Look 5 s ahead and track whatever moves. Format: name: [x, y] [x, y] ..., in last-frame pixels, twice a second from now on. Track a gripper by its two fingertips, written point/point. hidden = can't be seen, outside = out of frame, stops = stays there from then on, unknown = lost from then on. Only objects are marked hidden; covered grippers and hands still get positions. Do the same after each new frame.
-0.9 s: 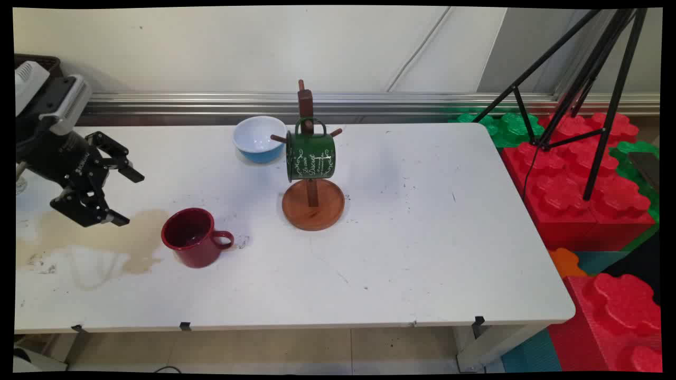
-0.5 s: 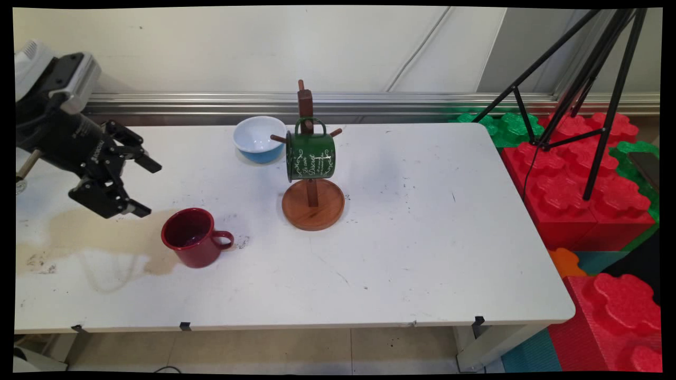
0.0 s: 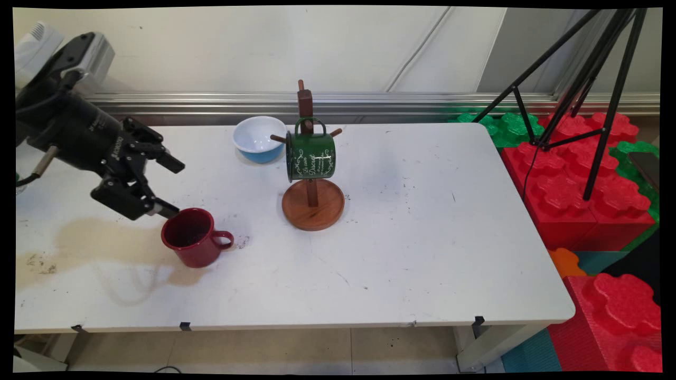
green mug with white lettering: [312, 154] [312, 154] [312, 154] [312, 154] [312, 154] [312, 154] [314, 153] [309, 151] [307, 155] [307, 164] [306, 172]
robot gripper: [176, 212]/[183, 167] [214, 212]/[213, 169] [253, 202]/[245, 163] [279, 195]/[266, 159] [300, 191]/[284, 158] [315, 188]/[296, 157] [314, 177]/[309, 168] [306, 172]/[304, 168] [301, 178]/[299, 173] [297, 188]/[296, 183] [294, 198]/[292, 193]

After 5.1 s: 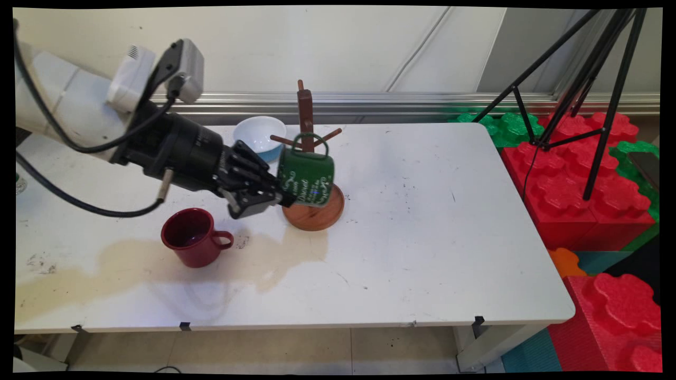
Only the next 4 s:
green mug with white lettering: [306, 174] [280, 166] [254, 158] [233, 151] [233, 149] [238, 154] [234, 163] [228, 171] [225, 174]
robot gripper: [293, 201]/[292, 195] [265, 190]/[265, 185] [237, 179]/[238, 174] [216, 169]/[217, 165] [217, 165]/[218, 162] [223, 169]/[224, 166] [220, 175]/[221, 172] [215, 182]/[216, 179] [213, 186]/[214, 183]

